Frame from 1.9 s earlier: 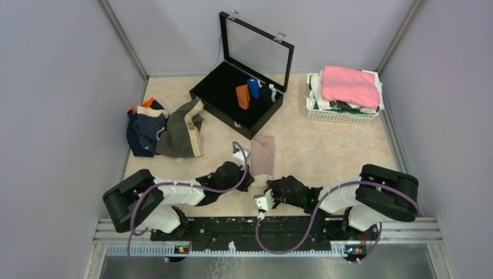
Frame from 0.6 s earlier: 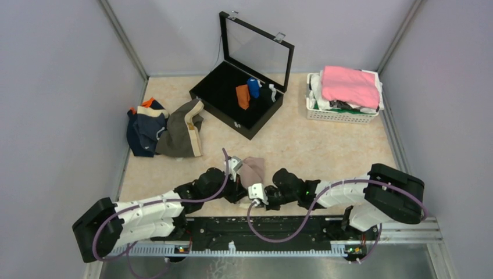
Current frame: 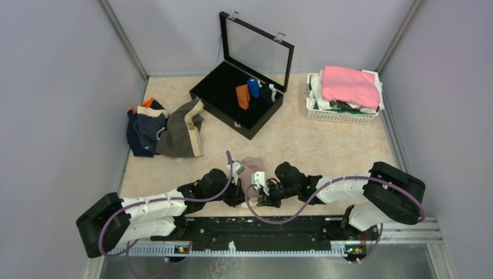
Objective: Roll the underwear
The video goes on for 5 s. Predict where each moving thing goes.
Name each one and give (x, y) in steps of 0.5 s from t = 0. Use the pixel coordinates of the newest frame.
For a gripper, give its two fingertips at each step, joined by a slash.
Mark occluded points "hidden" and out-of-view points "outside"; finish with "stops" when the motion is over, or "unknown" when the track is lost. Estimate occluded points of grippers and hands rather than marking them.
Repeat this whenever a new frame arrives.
dusty pink underwear: (251, 181) (250, 181) (251, 177) (252, 172) (252, 171) (252, 171) (254, 170) stops
robot's left gripper: (248, 199)/(248, 199) (247, 199)/(247, 199) (239, 180)/(239, 180) (249, 187)/(249, 187) (250, 191)/(250, 191) (246, 187)/(246, 187) (246, 184)/(246, 184) (250, 183)/(250, 183) (252, 185)/(252, 185) (250, 181)/(250, 181) (251, 180)/(251, 180)
robot's right gripper: (257, 203)/(257, 203) (257, 203)/(257, 203) (255, 197)/(255, 197) (255, 194)/(256, 194) (256, 193)/(256, 193) (255, 192)/(257, 192) (257, 190)/(258, 190) (257, 190)/(258, 190) (258, 189)/(258, 189) (257, 189)/(258, 189) (260, 186)/(262, 185)

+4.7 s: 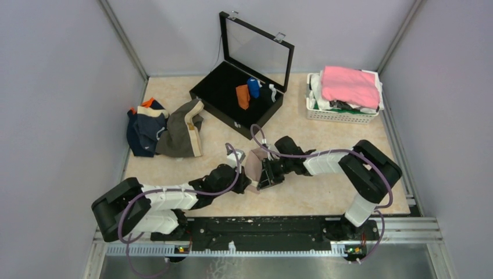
robot's right gripper: (257, 188)/(259, 188) (264, 176)/(267, 174) (273, 162)/(283, 158) (258, 194)/(262, 181) (257, 192)/(259, 179) (259, 186)/(260, 179) (259, 185)/(259, 184) (256, 194)/(256, 194) (256, 193)/(256, 193) (256, 191)/(256, 190) (256, 186)/(256, 186)

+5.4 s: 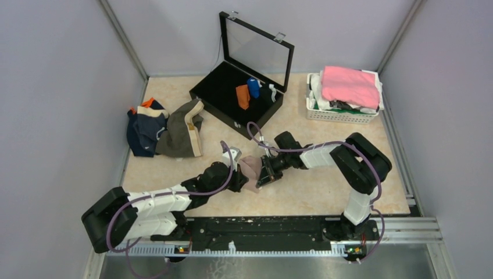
robot's right gripper: (257, 186)/(257, 186) (257, 185)/(259, 184) (264, 177)/(269, 175) (261, 176)/(268, 173) (257, 180)/(266, 178) (258, 184)/(264, 183) (256, 183)/(260, 182) (256, 182)/(256, 182) stops

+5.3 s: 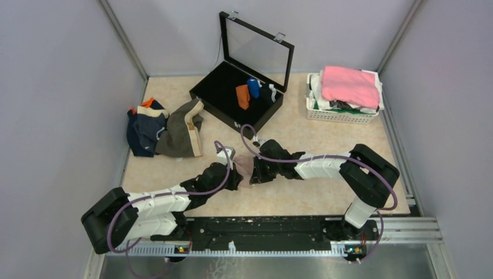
dusty pink underwear: (243, 170) (243, 170) (243, 170) (243, 170) (243, 170) (240, 171) (233, 175) (230, 176) (232, 176) (235, 176) (236, 176)
robot's left gripper: (242, 177)/(242, 177) (242, 176)/(242, 176) (243, 174)/(243, 174) (243, 173)/(243, 173) (243, 173)/(243, 173) (241, 174)/(241, 174) (224, 168)/(224, 168) (221, 170)/(221, 170) (227, 174)/(227, 174) (234, 175)/(234, 175) (236, 176)/(236, 176)
robot's right gripper: (251, 182)/(251, 182) (249, 176)/(257, 172) (253, 187)/(257, 176) (250, 187)/(250, 175) (250, 186)/(250, 177) (249, 181)/(249, 180) (238, 186)/(238, 186) (234, 185)/(234, 184) (238, 184)/(238, 184) (239, 181)/(239, 181) (239, 179)/(239, 179)

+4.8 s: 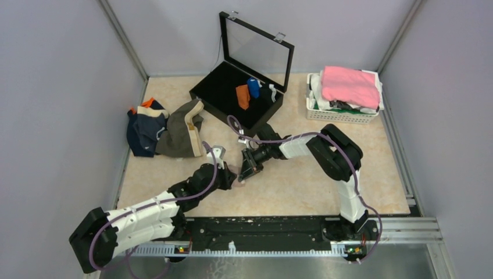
robot's right gripper: (239, 180)/(239, 180) (240, 179)/(240, 179) (241, 176)/(244, 175) (256, 168)/(261, 161) (244, 178)/(248, 165) (238, 183)/(240, 170) (239, 182)/(241, 174) (241, 177)/(241, 176) (246, 184)/(246, 183) (244, 188)/(244, 188) (243, 195)/(249, 187)

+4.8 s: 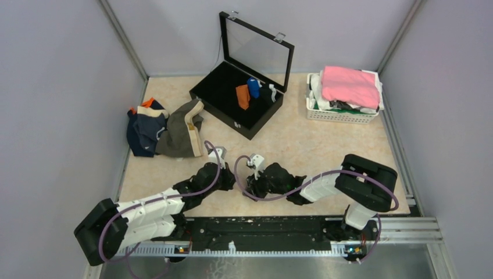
dusty pink underwear: (233, 178) (233, 178) (233, 178) (236, 179) (241, 181) (241, 181) (248, 172) (252, 132) (255, 98) (255, 101) (256, 103)
robot's left gripper: (237, 178)/(237, 178) (236, 178)/(236, 178) (236, 178)/(236, 178) (236, 178)/(236, 178) (236, 178)/(236, 178) (233, 173)/(233, 173) (219, 160)/(222, 160) (221, 170)/(225, 170) stops
robot's right gripper: (243, 193)/(247, 188) (243, 187)/(252, 175) (238, 190)/(243, 176) (236, 187)/(239, 173) (236, 185)/(238, 178) (237, 183)/(237, 180) (246, 176)/(248, 173) (260, 121)/(263, 119) (255, 101)/(258, 99) (256, 104)/(259, 102) (257, 107)/(260, 105)

